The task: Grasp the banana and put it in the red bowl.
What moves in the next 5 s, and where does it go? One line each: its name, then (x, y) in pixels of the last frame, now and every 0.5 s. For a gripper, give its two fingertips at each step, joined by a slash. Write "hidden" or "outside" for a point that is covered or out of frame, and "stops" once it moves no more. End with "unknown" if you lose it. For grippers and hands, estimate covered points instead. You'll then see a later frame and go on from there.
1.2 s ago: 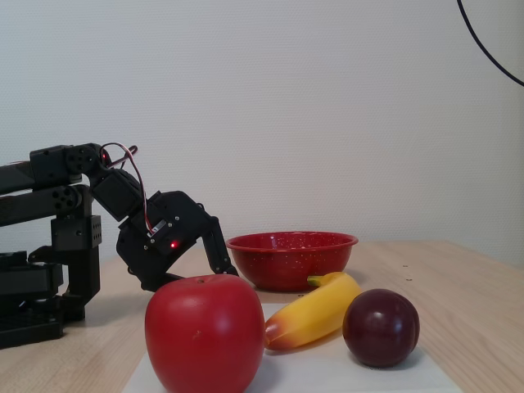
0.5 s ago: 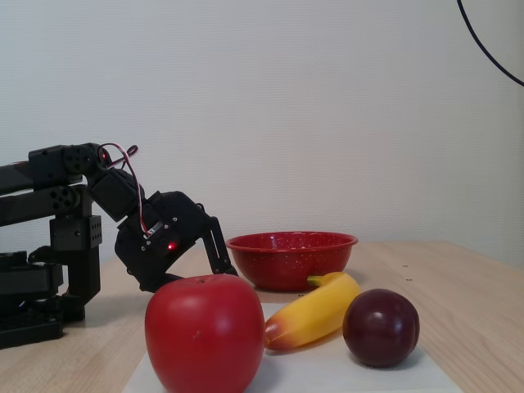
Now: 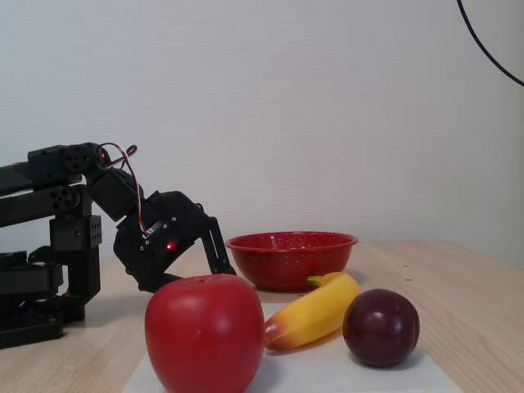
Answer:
yellow banana: (317, 312) (317, 312) (317, 312) (317, 312) (317, 312) (317, 312) (317, 312) (318, 312) (320, 314) (312, 304) (294, 257)
black robot gripper: (218, 303)/(229, 296) (204, 285)/(220, 280) (215, 259)/(232, 253) (247, 239)/(269, 233) (267, 249)/(319, 239) (279, 273)/(365, 259) (291, 297)/(381, 287) (299, 311)/(378, 306) (311, 309)/(367, 304) (302, 301)/(360, 295) (283, 256)/(341, 249)

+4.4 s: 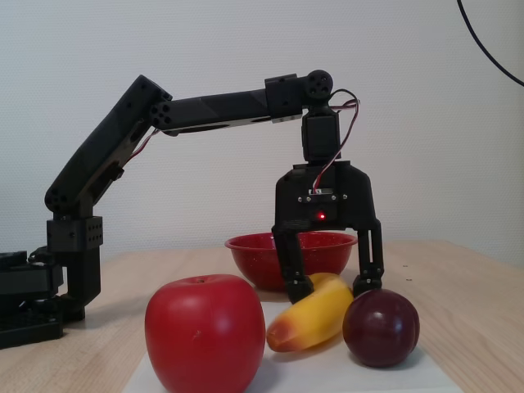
yellow banana: (315, 314) (297, 267) (279, 220) (274, 191) (279, 185) (296, 221) (301, 234) (307, 235) stops
black robot gripper: (305, 309)/(363, 304) (287, 265)/(345, 258) (269, 220)/(327, 212) (262, 197)/(309, 183) (262, 196)/(296, 172) (261, 220)/(302, 192) (267, 217)/(295, 199) (267, 185)/(278, 179) (257, 182)/(268, 174) (268, 223)/(278, 213) (278, 262)/(286, 252)

